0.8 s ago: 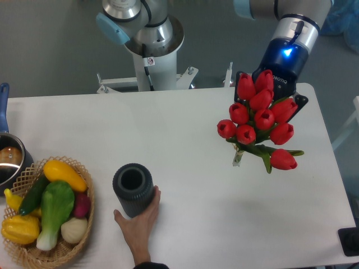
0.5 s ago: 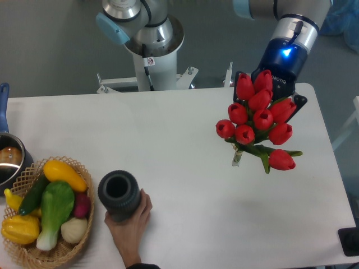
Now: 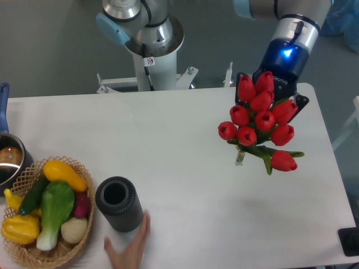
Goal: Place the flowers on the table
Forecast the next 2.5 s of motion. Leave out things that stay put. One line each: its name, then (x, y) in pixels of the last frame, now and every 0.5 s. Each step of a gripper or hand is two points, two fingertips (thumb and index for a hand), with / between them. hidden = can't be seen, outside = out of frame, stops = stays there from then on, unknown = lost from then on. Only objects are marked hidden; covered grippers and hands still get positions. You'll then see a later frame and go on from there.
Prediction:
red tulip bouquet: (261, 123) (261, 141) (261, 159) (242, 183) (223, 206) (223, 206)
human hand: (107, 239)/(146, 212) (87, 251)/(109, 229) (67, 263)/(72, 246) outside outside outside
gripper: (262, 139)/(239, 129) (277, 148)/(254, 140) (273, 156)/(252, 151) (257, 165)/(239, 159) (246, 170)/(229, 163) (255, 172)/(224, 160)

